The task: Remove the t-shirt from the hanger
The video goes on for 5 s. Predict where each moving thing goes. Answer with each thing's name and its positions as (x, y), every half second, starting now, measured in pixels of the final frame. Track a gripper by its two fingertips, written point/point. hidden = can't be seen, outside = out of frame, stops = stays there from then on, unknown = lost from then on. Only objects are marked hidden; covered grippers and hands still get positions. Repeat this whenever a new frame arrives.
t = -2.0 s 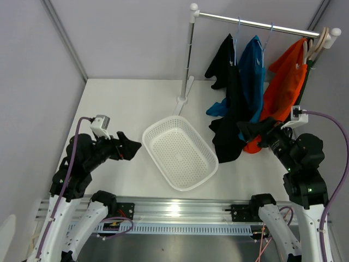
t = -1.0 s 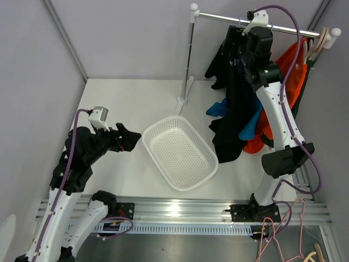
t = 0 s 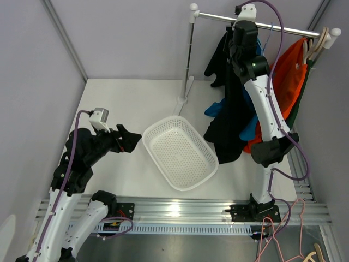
black t-shirt: (228, 103) (226, 105) (223, 115) (222, 121) (220, 136) (215, 145) (198, 116) (173, 126) (181, 158) (180, 157) (178, 155)
blue t-shirt: (245, 91) (244, 92) (243, 94) (242, 95) (242, 95) (242, 95) (240, 98) stops
light blue wire hanger: hidden (235, 62) (236, 78) (234, 82) (239, 94) (245, 113) (257, 156) (264, 162) (263, 186) (256, 182) (244, 139)
robot's left gripper: (124, 133)/(141, 135) (144, 127)/(159, 138) (192, 151)/(205, 173) (213, 140)/(221, 149) (215, 171)/(215, 171) (208, 162)/(208, 162) (195, 60)/(195, 60) (180, 63)/(180, 63) (185, 150)/(185, 150) (182, 156)/(182, 156) (168, 143)/(186, 145)
robot's right gripper: (231, 39)/(231, 39) (232, 56)/(232, 56) (243, 66)/(243, 66) (234, 73)/(234, 73) (243, 61)/(243, 61) (244, 78)/(244, 78) (257, 130)/(257, 130) (274, 138)/(274, 138) (267, 163)/(267, 163) (253, 170)/(253, 170) (238, 119)/(238, 119)

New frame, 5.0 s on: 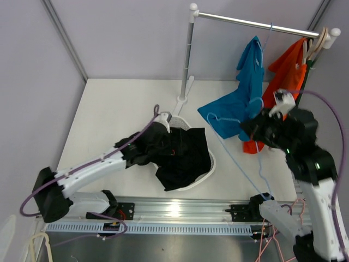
light blue wire hanger: (245, 143) (228, 82) (220, 58) (217, 67) (219, 49) (219, 51) (224, 53) stops
robot's left gripper: (169, 146)/(186, 147) (163, 146)/(180, 149) (164, 148)/(182, 151) (164, 151)/(181, 153) (164, 152)/(181, 155) stops
robot's right gripper: (240, 124)/(240, 124) (225, 56)/(225, 56) (217, 43)/(217, 43) (215, 57)/(215, 57) (222, 22)/(222, 22) (219, 35)/(219, 35) (215, 42)/(223, 43) (248, 42)/(262, 45) (251, 56)/(263, 58) (252, 53)/(266, 56) (259, 51)/(282, 56)

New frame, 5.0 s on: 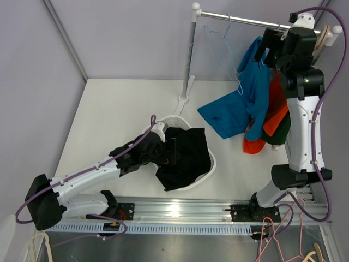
blue t-shirt: (243, 98) (242, 98) (240, 98) (238, 95) (238, 88) (230, 114) (230, 118) (230, 129) (229, 136) (213, 135) (188, 107)
light blue wire hanger: (265, 63) (263, 63) (260, 61) (259, 59) (260, 55) (253, 87) (252, 91) (253, 94) (263, 96) (269, 118) (265, 100)
robot's left gripper: (164, 153)/(181, 157) (164, 153)/(181, 157) (164, 153)/(181, 157) (164, 152)/(180, 156) (172, 148)/(188, 158) (204, 159)/(216, 181) (228, 147)/(240, 161) (226, 170)/(226, 170) (220, 176)/(220, 176) (211, 112)/(211, 112) (183, 39)/(183, 39)
robot's right gripper: (259, 51)/(281, 56) (255, 52)/(272, 55) (266, 46)/(267, 46) (261, 45)/(261, 45) (269, 49)/(269, 49) (263, 77)/(263, 77) (264, 82)/(264, 82) (264, 82)/(264, 82) (265, 78)/(265, 78) (279, 90)/(279, 90) (274, 75)/(274, 75)

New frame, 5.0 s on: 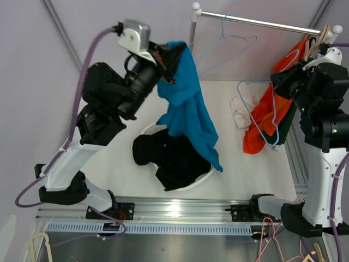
black t-shirt: (177, 155) (177, 155) (173, 158) (171, 160) stops
blue t-shirt: (188, 105) (178, 143) (180, 145) stops
light blue wire hanger: (221, 48) (220, 48) (220, 48) (219, 49) (220, 51) (221, 51) (221, 54) (212, 53) stops
light blue wire hanger: (265, 101) (263, 90) (254, 71) (247, 59) (244, 50) (237, 49) (224, 54) (227, 55) (225, 54) (225, 54) (223, 53)
robot's left gripper: (186, 44)/(186, 44) (191, 98)/(191, 98) (167, 157)/(167, 157) (163, 150)/(180, 152) (160, 149)/(177, 151) (158, 151)/(175, 153) (156, 152)/(173, 154) (155, 153)/(172, 155) (155, 152)/(173, 155) (163, 138)/(182, 144) (165, 139)/(183, 146)
robot's right gripper: (274, 76)/(274, 76) (272, 64)/(272, 64) (263, 44)/(263, 44) (250, 37)/(250, 37) (249, 32)/(249, 32) (241, 34)/(241, 34) (227, 41)/(227, 41) (218, 48)/(228, 47) (260, 47)/(278, 51) (292, 63)/(308, 71) (295, 59)/(310, 67)

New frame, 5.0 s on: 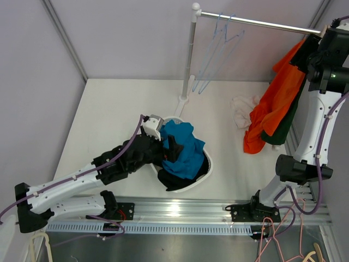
orange t-shirt: (277, 98) (277, 98) (275, 97) (273, 96) (264, 96) (253, 90) (251, 93) (238, 115) (235, 128) (234, 139) (227, 138)
beige plastic hanger: (305, 64) hidden hidden hidden hidden hidden (260, 58) (249, 75) (247, 83) (251, 91) (255, 103)
robot's left gripper: (165, 139)/(183, 146) (169, 138)/(187, 146) (169, 138)/(187, 145) (168, 137)/(185, 144) (167, 137)/(185, 145) (166, 135)/(184, 144) (189, 137)/(205, 154) (219, 139)/(234, 160) (223, 149)/(223, 149) (222, 188)/(222, 188) (212, 150)/(212, 150)
robot's right gripper: (296, 58)/(310, 66) (296, 51)/(309, 58) (299, 51)/(304, 53) (299, 50)/(302, 51) (282, 46)/(283, 46) (264, 39)/(264, 39) (265, 53)/(265, 53) (248, 69)/(249, 69) (247, 70)/(247, 70) (259, 68)/(259, 68) (257, 73)/(257, 73)

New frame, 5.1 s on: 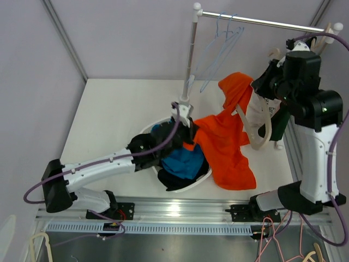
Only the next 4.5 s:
orange t-shirt: (225, 136) (199, 120) (196, 100) (180, 97) (164, 131) (175, 143) (182, 141) stops
beige plastic hanger: (256, 106) (262, 120) (271, 128) (266, 129) (255, 149) (262, 138) (262, 110) (259, 78) (253, 57) (243, 52)
robot's left gripper: (200, 126)/(200, 126) (175, 83)/(175, 83) (177, 46)/(177, 46) (138, 44)/(138, 44) (140, 81)/(140, 81) (168, 146)/(168, 146) (189, 151)/(189, 151) (174, 145)/(190, 148) (157, 141)/(171, 147) (153, 141)/(167, 148)
robot's right gripper: (255, 84)/(255, 84) (260, 95)/(260, 95) (278, 104)/(278, 104) (273, 103)/(273, 103) (246, 127)/(246, 127) (263, 113)/(263, 113) (270, 86)/(270, 86) (266, 54)/(266, 54) (256, 37)/(256, 37) (248, 33)/(248, 33)

